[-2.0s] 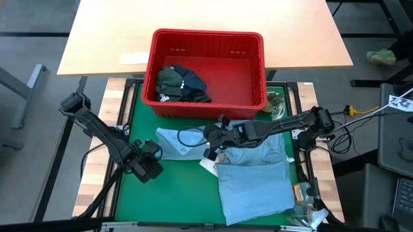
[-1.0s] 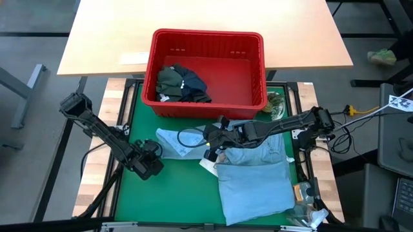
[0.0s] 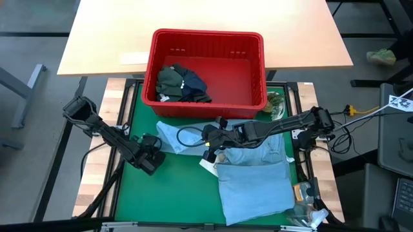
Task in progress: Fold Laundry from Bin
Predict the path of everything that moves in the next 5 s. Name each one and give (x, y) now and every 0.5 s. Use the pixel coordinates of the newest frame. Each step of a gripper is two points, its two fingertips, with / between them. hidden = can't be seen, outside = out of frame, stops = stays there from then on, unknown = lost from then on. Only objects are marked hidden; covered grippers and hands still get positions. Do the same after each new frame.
robot's left gripper: (153, 145)/(156, 148) (157, 146)/(161, 148) (157, 142)/(160, 144) (154, 139)/(158, 141) (162, 140)/(166, 142) (169, 139)/(172, 141) (168, 143)/(171, 146) (169, 148)/(172, 151) (176, 159)/(178, 163) (175, 162)/(177, 166) (175, 166)/(178, 170)

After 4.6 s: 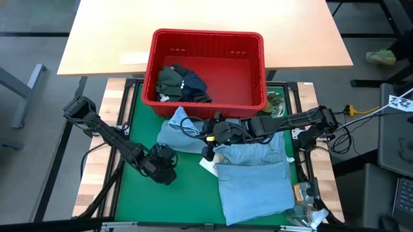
robot's left gripper: (174, 163)/(176, 167) (176, 162)/(179, 166) (176, 153)/(179, 157) (175, 148)/(178, 152) (172, 147)/(175, 151) (171, 141)/(173, 145) (165, 139)/(167, 143) (162, 138)/(165, 142) (162, 139)/(164, 143) (156, 138)/(156, 139) (145, 146)/(145, 146)
robot's right gripper: (196, 137)/(196, 137) (196, 137)/(196, 137) (196, 137)/(196, 137) (196, 137)/(196, 137) (196, 137)/(196, 137) (196, 137)/(196, 137) (196, 137)/(196, 137) (196, 137)/(196, 137) (196, 137)/(196, 137) (196, 136)/(197, 136) (199, 128)/(199, 127)

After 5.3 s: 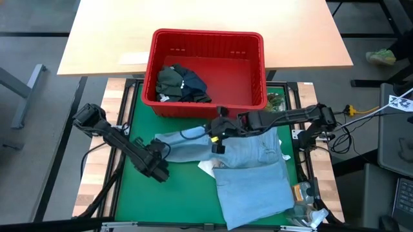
robot's left gripper: (151, 152)/(151, 152) (159, 162)/(159, 162) (163, 165)/(166, 170) (167, 155)/(169, 160) (164, 142)/(167, 147) (163, 148)/(165, 152) (165, 155)/(166, 159) (162, 155)/(162, 155) (147, 146)/(147, 146) (144, 142)/(144, 142) (144, 138)/(144, 138)
robot's right gripper: (207, 132)/(207, 131) (220, 143)/(220, 142) (227, 153)/(227, 152) (234, 154)/(234, 154) (234, 155)/(234, 154) (234, 155)/(234, 154) (233, 155)/(233, 154) (229, 154)/(229, 153) (221, 144)/(221, 143) (222, 144)/(223, 144) (225, 148)/(226, 148)

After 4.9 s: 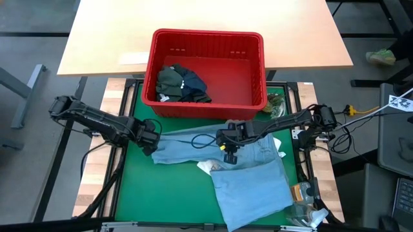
robot's left gripper: (143, 139)/(143, 139) (142, 137)/(144, 140) (144, 148)/(146, 151) (147, 157)/(149, 160) (150, 154)/(154, 160) (151, 154)/(153, 157) (153, 156)/(153, 156) (152, 158)/(152, 158) (153, 170)/(153, 170) (149, 186)/(149, 186) (156, 177)/(156, 177)
robot's right gripper: (226, 149)/(226, 149) (223, 147)/(223, 145) (223, 146)/(224, 139) (217, 148)/(218, 140) (202, 149)/(202, 141) (190, 146)/(191, 138) (186, 142)/(187, 135) (190, 140)/(191, 134) (191, 135)/(192, 133) (192, 132)/(192, 132) (189, 135)/(189, 134)

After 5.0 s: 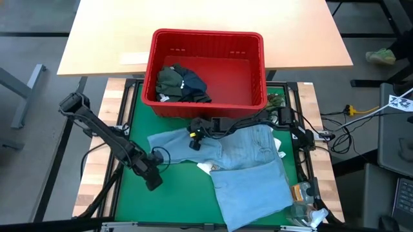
robot's left gripper: (156, 177)/(156, 177) (145, 147)/(145, 147) (153, 144)/(153, 144) (150, 142)/(150, 142) (150, 140)/(150, 140) (151, 140)/(151, 140) (151, 141)/(151, 141) (152, 140)/(152, 140) (153, 139)/(153, 139) (151, 138)/(151, 138) (145, 154)/(145, 154)
robot's right gripper: (189, 135)/(189, 134) (181, 140)/(182, 135) (181, 158)/(181, 152) (185, 163)/(185, 158) (186, 167)/(185, 162) (160, 158)/(159, 152) (163, 159)/(163, 153) (168, 170)/(168, 165) (165, 172)/(165, 167) (158, 169)/(158, 163) (158, 159)/(158, 154)

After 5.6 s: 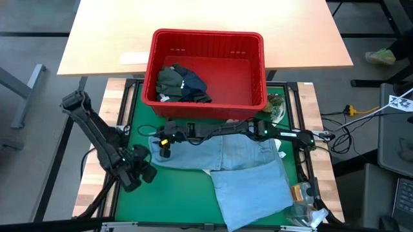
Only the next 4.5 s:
robot's left gripper: (150, 165)/(150, 165) (155, 160)/(155, 160) (153, 161)/(153, 161) (154, 166)/(154, 166) (153, 173)/(153, 173) (150, 156)/(150, 156) (155, 158)/(155, 158) (150, 171)/(150, 171) (152, 173)/(152, 173) (147, 156)/(147, 156)

